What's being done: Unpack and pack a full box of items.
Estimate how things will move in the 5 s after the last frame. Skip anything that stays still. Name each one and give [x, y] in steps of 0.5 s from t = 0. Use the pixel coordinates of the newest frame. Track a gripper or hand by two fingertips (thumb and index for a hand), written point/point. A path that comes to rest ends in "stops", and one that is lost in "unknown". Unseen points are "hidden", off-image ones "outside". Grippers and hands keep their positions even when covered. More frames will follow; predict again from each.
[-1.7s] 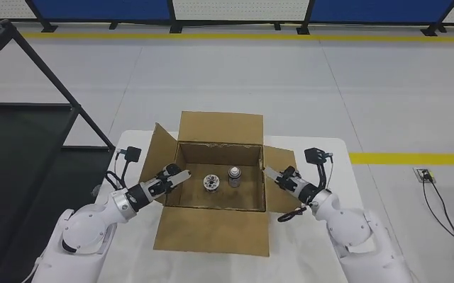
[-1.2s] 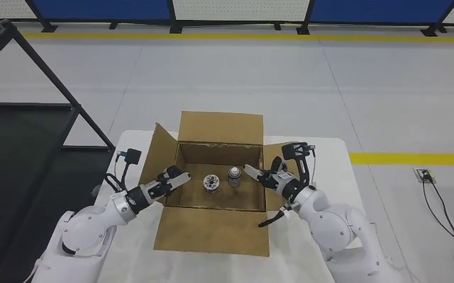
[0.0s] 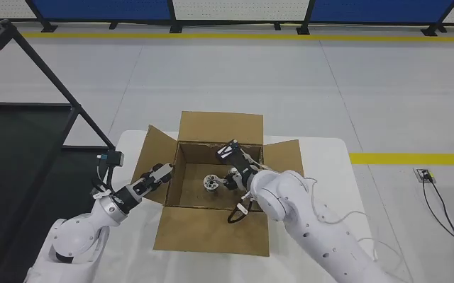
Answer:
small spray can: [235, 177] [235, 177] [235, 177] [236, 165] [275, 144] [326, 153] [342, 169] [339, 177] stops
robot's left gripper: [166, 169]/[170, 166] [164, 168]/[166, 165] [162, 169]/[164, 165] [161, 169]/[162, 166] [165, 170]/[167, 167] [170, 172]/[173, 168] [177, 172]/[183, 169] [178, 173]/[184, 169] [179, 173]/[185, 169] [178, 173]/[183, 170] [177, 173]/[181, 169]
robot's right gripper: [215, 182]/[248, 158] [217, 182]/[248, 160] [223, 178]/[243, 164] [220, 161]/[230, 154] [259, 140]/[273, 134] [336, 144]/[350, 146] [341, 163]/[353, 167] [337, 170]/[349, 173] [331, 171]/[350, 177] [326, 155]/[369, 170] [319, 134]/[368, 147]

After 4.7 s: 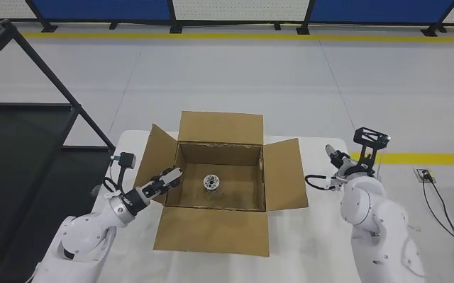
round metal part: [211, 183] [211, 183] [211, 183] [211, 183] [211, 183] [211, 183] [217, 176] [233, 158] [295, 155] [336, 181] [340, 202]
robot's left gripper: [176, 174]/[180, 170] [177, 173]/[180, 169] [165, 171]/[167, 167] [155, 172]/[155, 166] [154, 172]/[154, 166] [152, 173]/[152, 168] [154, 173]/[153, 168] [159, 173]/[160, 167] [168, 172]/[171, 166] [177, 170]/[182, 165] [184, 168]/[192, 164]
robot's right gripper: [325, 145]/[370, 160] [305, 131]/[356, 138] [215, 170]/[258, 144] [202, 184]/[237, 165] [197, 192]/[229, 171] [197, 192]/[227, 173] [198, 177]/[211, 170] [210, 160]/[226, 152] [290, 142]/[309, 141] [330, 181]/[349, 184] [330, 199]/[348, 202]

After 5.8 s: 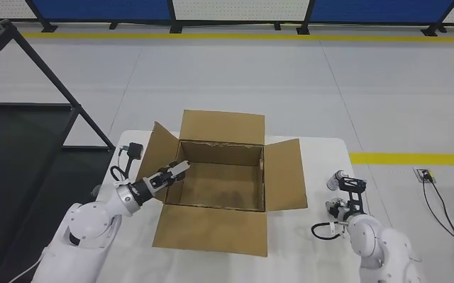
round metal part: [337, 206] [337, 206] [337, 206] [337, 206] [337, 206] [337, 206] [337, 206] [337, 206] [337, 206] [337, 206] [338, 187]
robot's left gripper: [181, 168]/[188, 163] [175, 164]/[180, 159] [164, 164]/[164, 161] [169, 164]/[170, 161] [166, 165]/[167, 161] [168, 164]/[169, 160] [173, 165]/[176, 162] [172, 165]/[174, 161] [175, 164]/[179, 160] [174, 164]/[177, 160] [171, 163]/[173, 158]
robot's right gripper: [327, 203]/[347, 206] [320, 186]/[363, 193] [270, 217]/[309, 190] [255, 250]/[281, 209] [253, 239]/[279, 203] [272, 225]/[303, 190] [292, 210]/[329, 183] [309, 202]/[349, 186] [324, 211]/[364, 204] [323, 208]/[357, 204] [332, 189]/[347, 187]

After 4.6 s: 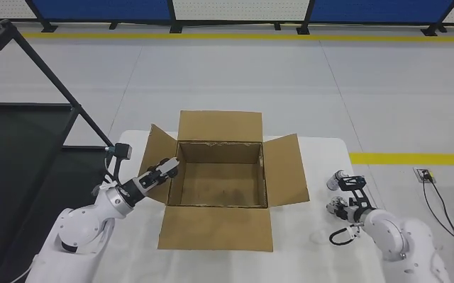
round metal part: [337, 206] [332, 182] [294, 159] [226, 167] [221, 169] [219, 176] stops
robot's left gripper: [173, 164]/[177, 160] [170, 163]/[172, 158] [159, 165]/[157, 160] [146, 172]/[139, 167] [140, 176]/[132, 171] [144, 176]/[137, 171] [142, 179]/[134, 174] [144, 178]/[137, 173] [151, 174]/[146, 170] [163, 172]/[160, 168] [169, 171]/[168, 166]
robot's right gripper: [325, 207]/[354, 204] [332, 180]/[347, 179] [284, 161]/[299, 154] [216, 170]/[230, 161] [213, 173]/[226, 164] [214, 183]/[226, 173] [208, 184]/[221, 173] [195, 182]/[224, 159] [207, 177]/[243, 151] [290, 159]/[343, 152] [331, 166]/[376, 172]

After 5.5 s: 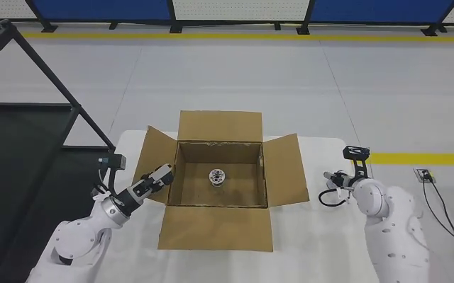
small spray can: [338, 180] [339, 180] [330, 157] [272, 160] [235, 174] stops
robot's left gripper: [169, 171]/[168, 166] [168, 170]/[168, 165] [167, 170]/[165, 164] [159, 173]/[155, 168] [158, 175]/[154, 170] [153, 177]/[147, 172] [155, 176]/[150, 171] [156, 175]/[152, 170] [158, 174]/[154, 169] [168, 180]/[169, 181] [174, 184]/[176, 187]
robot's right gripper: [323, 173]/[362, 178] [333, 172]/[350, 175] [325, 151]/[339, 151] [261, 156]/[276, 150] [223, 172]/[234, 165] [230, 166]/[239, 160] [229, 171]/[238, 165] [225, 173]/[240, 162] [219, 176]/[244, 157] [214, 182]/[249, 154] [214, 183]/[250, 155]

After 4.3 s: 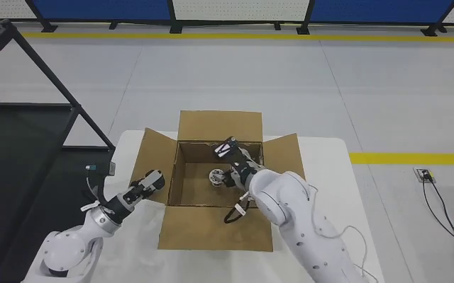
human hand: outside outside outside outside [87, 4]/[90, 8] [109, 33]/[113, 36] outside outside outside outside outside
robot's left gripper: [160, 175]/[158, 172] [175, 184]/[177, 188] [158, 172]/[148, 175] [126, 164]/[108, 159] [146, 165]/[134, 159] [168, 173]/[163, 169] [184, 178]/[186, 173] [190, 182]/[194, 176] [193, 182]/[198, 174] stops
robot's right gripper: [213, 178]/[245, 153] [214, 182]/[249, 154] [229, 170]/[265, 148] [308, 157]/[316, 149] [319, 166]/[324, 165] [291, 177]/[297, 167] [262, 183]/[267, 166] [229, 182]/[241, 170] [222, 186]/[238, 173] stops

